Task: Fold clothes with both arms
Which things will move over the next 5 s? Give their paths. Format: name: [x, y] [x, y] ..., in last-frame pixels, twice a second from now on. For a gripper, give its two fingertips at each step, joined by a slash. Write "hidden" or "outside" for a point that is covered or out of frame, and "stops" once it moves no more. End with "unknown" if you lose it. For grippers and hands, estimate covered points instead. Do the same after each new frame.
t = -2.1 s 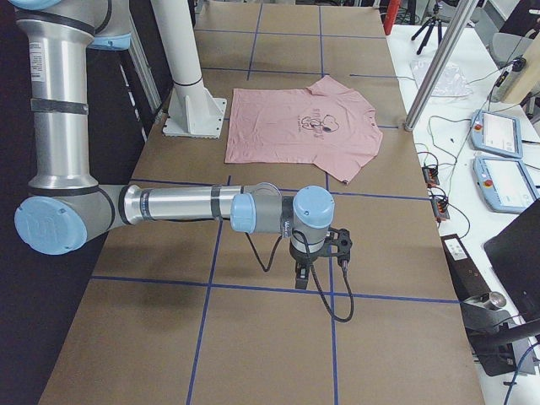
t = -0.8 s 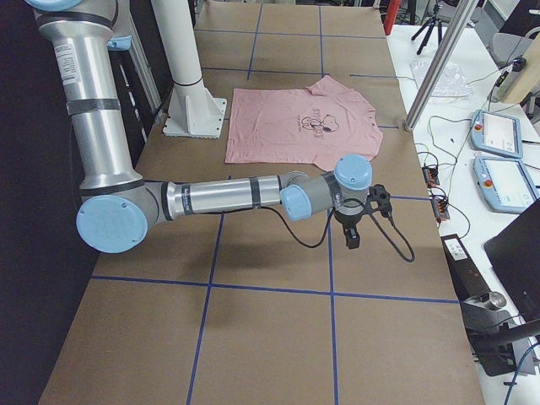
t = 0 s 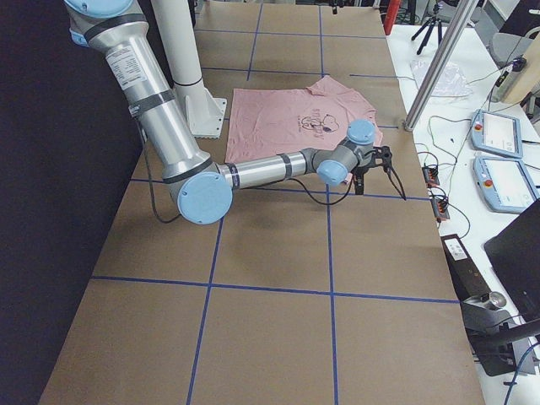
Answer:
robot's left gripper: [340, 10]/[334, 16] [340, 14]/[334, 20] [339, 14]/[334, 20] [339, 14]/[333, 20] [339, 14]/[333, 20] [339, 13]/[333, 20] [339, 13]/[333, 20] [339, 13]/[333, 20] [339, 13]/[334, 19] [338, 27]/[336, 33] [325, 59]/[328, 66]
robot's right gripper: [355, 171]/[357, 191] [346, 166]/[348, 184] [347, 168]/[349, 185] [345, 171]/[348, 188] [344, 175]/[346, 187] [346, 176]/[346, 177] [344, 143]/[344, 144] [343, 121]/[343, 122] [345, 116]/[346, 124] [334, 111]/[335, 126] [328, 124]/[328, 139]

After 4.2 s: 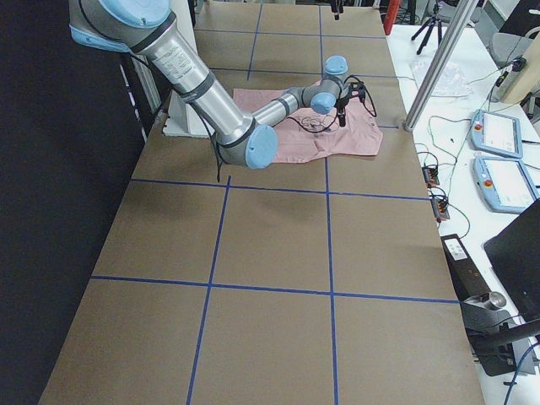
robot's left gripper: [340, 15]/[336, 22] [332, 44]/[333, 50] [323, 66]/[326, 74] [324, 72]/[327, 80] [325, 73]/[327, 81] [325, 74]/[327, 81] [326, 76]/[327, 80] [326, 78]/[326, 78] [325, 78]/[325, 78] [334, 92]/[334, 92] [340, 99]/[340, 99]
robot's right gripper: [341, 112]/[343, 126] [330, 115]/[329, 131] [327, 130]/[328, 146] stops

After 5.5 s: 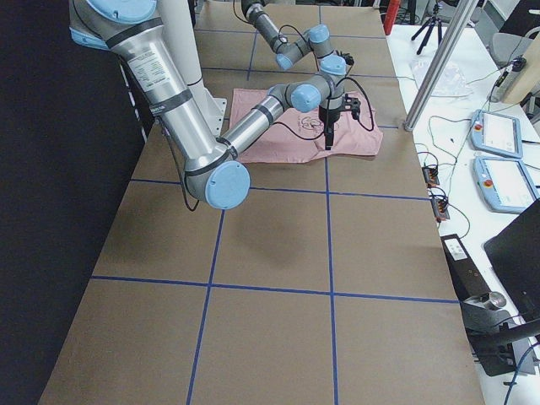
robot's left gripper: [337, 102]/[341, 104] [324, 95]/[330, 100] [302, 80]/[305, 87] [291, 76]/[294, 84] [289, 77]/[292, 85] [289, 77]/[291, 85] [289, 77]/[291, 85] [289, 77]/[291, 85] [284, 78]/[286, 87] [254, 82]/[257, 90] [236, 83]/[240, 93]
robot's right gripper: [326, 134]/[328, 149] [318, 134]/[319, 150] [285, 135]/[283, 151] [252, 140]/[248, 156] [238, 147]/[233, 162] [237, 152]/[232, 167] [235, 154]/[231, 166] [233, 160]/[233, 161] [233, 157]/[233, 157] [234, 152]/[234, 152] [234, 149]/[234, 149]

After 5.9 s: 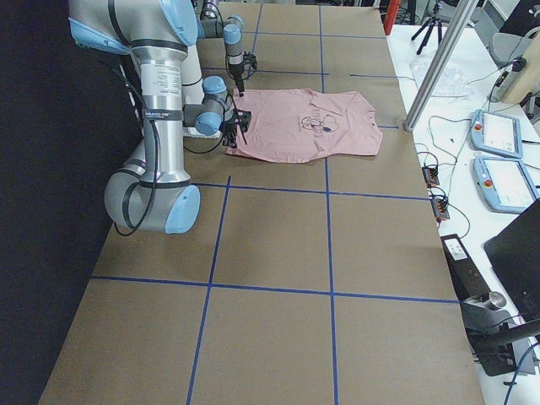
pink T-shirt: [302, 125] [302, 125] [303, 125] [299, 124] [292, 123] [285, 121] [282, 121] [282, 122] [294, 125] [303, 125] [307, 124]
robot's left gripper: [237, 87]/[240, 97] [238, 89]/[240, 97] [239, 91]/[240, 94] [240, 92]/[240, 93] [239, 89]/[239, 89] [229, 76]/[229, 76] [220, 65]/[220, 65] [230, 62]/[230, 62] [268, 63]/[268, 63] [302, 70]/[302, 70] [321, 75]/[321, 75]
robot's right gripper: [235, 148]/[235, 148] [235, 148]/[235, 148] [236, 148]/[236, 148] [237, 148]/[237, 148] [237, 147]/[237, 147] [221, 145]/[221, 145] [198, 134]/[198, 134] [226, 129]/[226, 129] [272, 129]/[272, 129] [312, 132]/[312, 132] [337, 148]/[337, 148]

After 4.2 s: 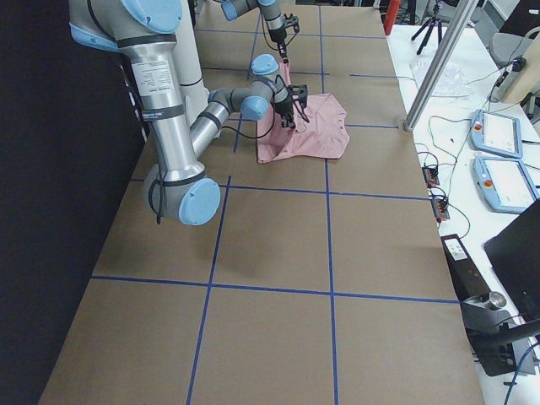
pink T-shirt: [300, 126] [305, 125] [309, 124] [311, 123] [311, 124] [311, 124] [311, 124] [311, 124] [311, 124] [307, 125] [293, 130]
robot's left gripper: [285, 64]/[286, 64] [314, 74]/[314, 74] [325, 77]/[325, 77] [327, 80]/[327, 80] [326, 75]/[328, 82] [322, 69]/[325, 78] [319, 67]/[323, 76] [318, 64]/[321, 73] stops
robot's right gripper: [293, 128]/[293, 128] [326, 141]/[326, 141] [341, 147]/[341, 147] [344, 142]/[344, 142] [342, 137]/[343, 146] [318, 139]/[317, 156] [284, 144]/[281, 161] [281, 147]/[279, 162] [281, 155]/[281, 159] [275, 157]/[275, 157] [234, 152]/[234, 152]

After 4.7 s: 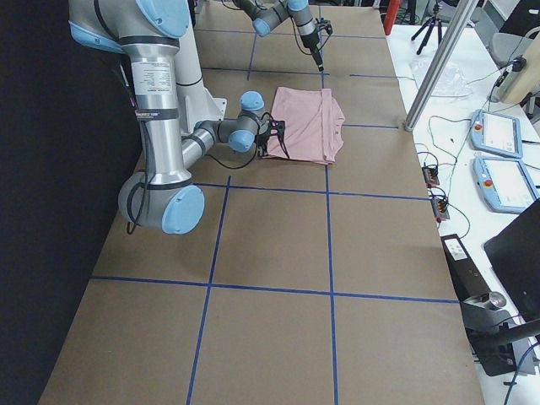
pink T-shirt: [305, 126] [288, 131] [271, 137] [268, 138] [267, 138] [267, 138] [267, 138] [270, 136] [277, 132] [286, 129] [298, 127]
robot's left gripper: [317, 64]/[320, 72] [316, 65]/[319, 73] [306, 72]/[309, 81] [275, 89]/[280, 98] [267, 93]/[273, 103] [268, 93]/[273, 102] [269, 95]/[272, 101] [270, 97]/[270, 97] [287, 91]/[287, 91] [313, 91]/[313, 91] [334, 95]/[334, 95]
robot's right gripper: [265, 155]/[265, 155] [221, 149]/[221, 150] [216, 133]/[215, 141] [248, 117]/[245, 137] [255, 120]/[251, 139] [255, 119]/[251, 139] [256, 120]/[252, 139] [257, 121]/[253, 140] [257, 122]/[254, 142] stops

